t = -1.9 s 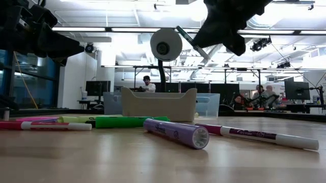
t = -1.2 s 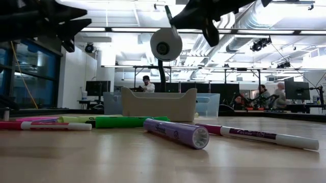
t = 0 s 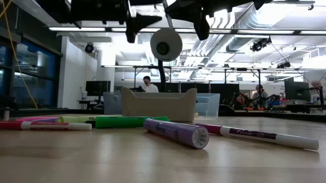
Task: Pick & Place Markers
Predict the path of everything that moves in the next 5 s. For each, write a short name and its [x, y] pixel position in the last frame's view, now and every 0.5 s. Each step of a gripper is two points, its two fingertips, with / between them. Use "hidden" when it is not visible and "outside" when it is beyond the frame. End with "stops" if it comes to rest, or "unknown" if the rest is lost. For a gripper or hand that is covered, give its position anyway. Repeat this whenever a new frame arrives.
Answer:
white marker with green cap: [168, 14] [168, 14] [170, 15] [172, 15] [174, 15] [175, 15] [171, 19] [156, 34] [134, 55] [124, 71] [123, 82]
robot's left gripper: [163, 16]/[163, 0] [178, 10]/outside [178, 17]/outside [178, 13]/[178, 2] [178, 9]/[178, 6] [178, 8]/[178, 5] [178, 12]/[178, 10] [156, 37]/[157, 35] [133, 55]/[134, 54] [126, 74]/[127, 73] [125, 84]/[127, 83]
robot's right gripper: [164, 11]/[165, 13] [165, 15]/[165, 17] [165, 16]/[165, 18] [171, 15]/[172, 17] [172, 16]/[172, 18] [172, 14]/[172, 19] [180, 20]/[182, 30] [207, 28]/[210, 36] [212, 33]/[214, 40] stops

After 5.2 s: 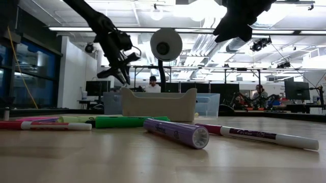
white marker with green cap: [124, 85] [120, 91] [118, 95] hidden hidden hidden hidden hidden hidden hidden hidden
robot's left gripper: [127, 86]/[129, 85] [123, 93]/[125, 92] [122, 94]/[126, 92] [120, 92]/[127, 90] [113, 57]/[118, 55] [88, 36]/[93, 31] [49, 59]/[51, 53] [41, 75]/[38, 68] [46, 74]/[42, 67] [51, 72]/[47, 65] [52, 71]/[49, 65]
robot's right gripper: [213, 35]/[215, 41] [216, 37]/[218, 44] [219, 39]/[220, 46] [221, 39]/[221, 45] [222, 40]/[223, 47] [217, 38]/[217, 45] [200, 41]/[200, 51] [185, 36]/[184, 46] [151, 55]/[150, 61] [133, 95]/[132, 98] [132, 110]/[130, 110]

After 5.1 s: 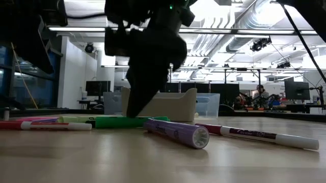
green highlighter: [132, 122] [132, 122] [132, 122] [147, 104] [158, 69] [161, 70] [162, 79] [162, 91] [162, 97] stops
robot's left gripper: [52, 71]/[48, 65] [50, 72]/[47, 65] [47, 73]/[43, 65] [51, 70]/[47, 63] [65, 63]/[63, 54] [83, 59]/[84, 51] [91, 62]/[94, 55] [96, 61]/[99, 53] [95, 60]/[99, 52] [94, 60]/[97, 52] [92, 61]/[94, 52]
robot's right gripper: [131, 117]/[129, 116] [132, 131]/[131, 129] [138, 136]/[137, 135] [144, 108]/[144, 107] [155, 70]/[156, 71] [158, 71]/[158, 71] [160, 80]/[160, 80] [159, 95]/[159, 95] [157, 100]/[157, 101] stops

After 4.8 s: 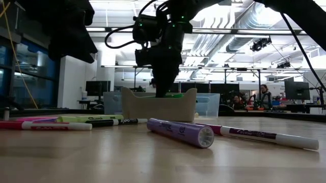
robot's left gripper: [93, 61]/[96, 52] [92, 61]/[94, 52] [92, 61]/[94, 52] [90, 60]/[91, 51] [83, 61]/[82, 51] [80, 63]/[77, 53] [79, 64]/[76, 54] [79, 64]/[76, 54] [76, 64]/[73, 54] stops
robot's right gripper: [158, 101]/[158, 102] [159, 101]/[160, 102] [162, 80]/[164, 83] [178, 65]/[181, 74] [215, 57]/[217, 66] [245, 40]/[245, 51] [245, 56]/[249, 70] [265, 96]/[276, 107] [247, 129]/[256, 136] [254, 164]/[257, 161] [257, 164]/[256, 160]

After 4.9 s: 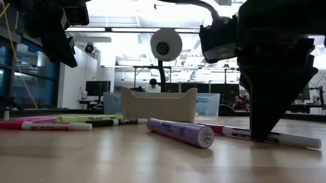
white marker with magenta cap: [258, 135] [259, 134] [259, 131] [246, 96] [213, 59] [176, 22] hidden hidden hidden hidden hidden
robot's left gripper: [75, 65]/[71, 55] [75, 65]/[71, 55] [74, 65]/[70, 55] [74, 65]/[70, 55] [77, 62]/[73, 52] [123, 8]/outside outside outside outside outside outside
robot's right gripper: [255, 164]/[254, 159] [270, 165]/[270, 164] [258, 139]/[258, 138] [252, 100]/[253, 100] [223, 59]/[224, 60] [176, 25]/[177, 26] outside outside outside stops

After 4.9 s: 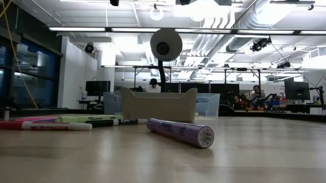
white marker with magenta cap: hidden hidden hidden [144, 15] [132, 47] [129, 64] [127, 78] [127, 86] [124, 90] [122, 95] hidden
robot's left gripper: outside outside outside [146, 15]/[146, 13] [131, 49]/[132, 48] [125, 69]/[126, 68] [129, 83]/[130, 82] [128, 84]/[130, 83] [125, 94]/[127, 93] [122, 96]/[125, 95] [122, 96]/[128, 94]
robot's right gripper: outside outside outside/[199, 3] [218, 31]/[218, 39] [226, 41]/[226, 49] stops

